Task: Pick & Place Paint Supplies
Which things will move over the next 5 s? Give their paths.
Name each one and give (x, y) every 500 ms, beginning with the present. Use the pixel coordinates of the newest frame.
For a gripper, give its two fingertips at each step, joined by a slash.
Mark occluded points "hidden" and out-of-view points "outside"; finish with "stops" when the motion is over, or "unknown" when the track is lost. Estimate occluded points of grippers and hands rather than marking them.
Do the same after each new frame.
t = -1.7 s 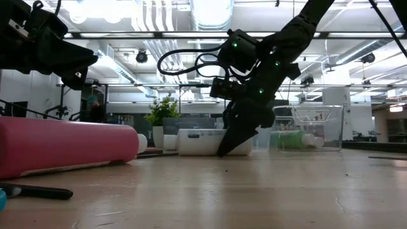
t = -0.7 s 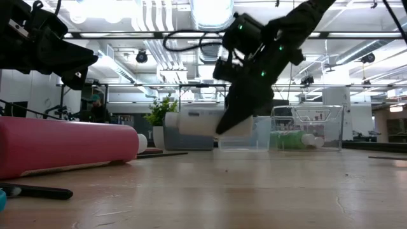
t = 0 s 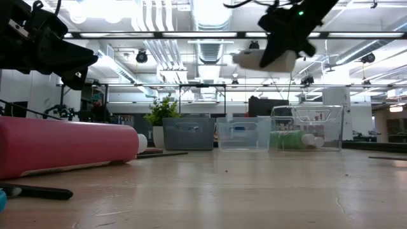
white paint bottle: (265, 60) (295, 77) (309, 102) (312, 125) (308, 137) stops
green paint bottle: (291, 139) (291, 139) (291, 139) (289, 139) (283, 139) (281, 139) stops
robot's right gripper: (261, 67)/(269, 69) (291, 77)/(302, 79) (297, 108)/(309, 110) (298, 131)/(310, 132) (289, 133)/(306, 133) (288, 129)/(304, 130) (266, 89)/(274, 95) (243, 18)/(229, 26) (193, 32)/(177, 42) (142, 84)/(126, 89) (119, 120)/(106, 120)

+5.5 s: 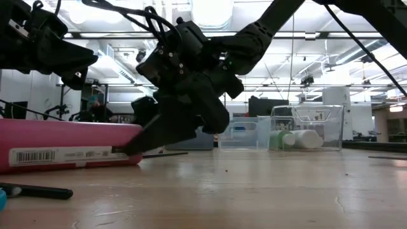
pink paint bottle: (68, 145) (68, 145) (68, 145) (68, 145) (69, 144) (76, 138) (118, 98) (189, 68) (242, 73) (294, 77) (297, 100)
robot's right gripper: (127, 148)/(114, 145) (129, 151)/(117, 148) (128, 150)/(118, 149) (128, 150)/(118, 149) (128, 150)/(118, 149) (133, 140)/(123, 141) (161, 95)/(153, 102) (217, 66)/(211, 73) (270, 57)/(277, 60) (296, 77)/(308, 80) (301, 113)/(314, 114)

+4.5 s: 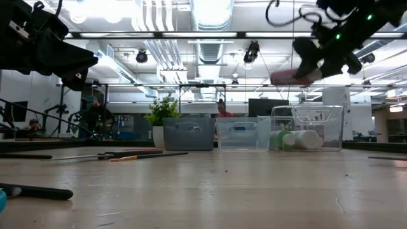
pink paint bottle: (294, 77) (297, 100) (299, 123) (303, 126) (308, 129) stops
robot's right gripper: (296, 77)/(308, 80) (301, 113)/(314, 114) (298, 125)/(313, 124) (292, 120)/(309, 120) (276, 87)/(291, 92) (249, 62)/(257, 67) (225, 49)/(228, 56) (224, 54)/(218, 62) (184, 76)/(181, 77) (161, 102)/(162, 103) (117, 90)/(128, 99)

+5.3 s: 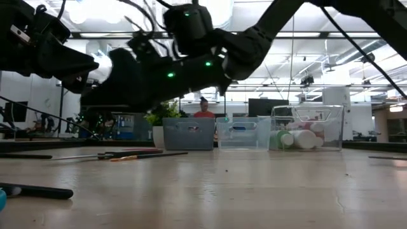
robot's right gripper: (83, 99)/(101, 105) (44, 109)/(72, 113) (28, 130)/(59, 128) (32, 139)/(63, 136) (29, 132)/(59, 134) (103, 100)/(118, 107) (206, 76)/(208, 85) (257, 57)/(254, 69) (254, 56)/(252, 67) (240, 27)/(240, 41) outside/(229, 6)

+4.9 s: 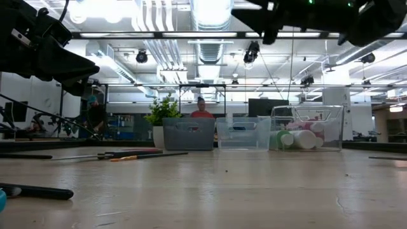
robot's left gripper: (98, 70)/(94, 66) (98, 70)/(94, 65) (98, 71)/(94, 66) (98, 71)/(94, 66) (98, 71)/(94, 66) (94, 76)/(90, 71) (68, 93)/(64, 87) (67, 108)/(66, 103) (35, 128)/(32, 126) (46, 130)/(43, 128) (51, 131)/(46, 128)
robot's right gripper: outside/(231, 13) outside outside outside outside/(217, 4) stops

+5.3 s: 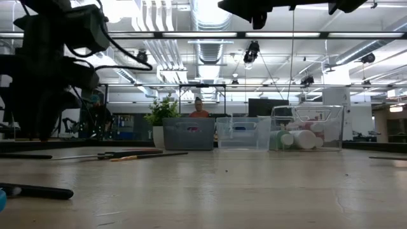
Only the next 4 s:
black-handled paintbrush: (19, 156) (19, 156) (19, 156) (22, 156) (26, 156) stops
robot's left gripper: (43, 142)/(28, 139) (52, 142)/(42, 142) (51, 155)/(38, 155) (49, 161)/(36, 162) (50, 160)/(45, 161) (52, 160)/(52, 160) (57, 156)/(57, 157) (49, 153)/(49, 153) (57, 155)/(57, 155)

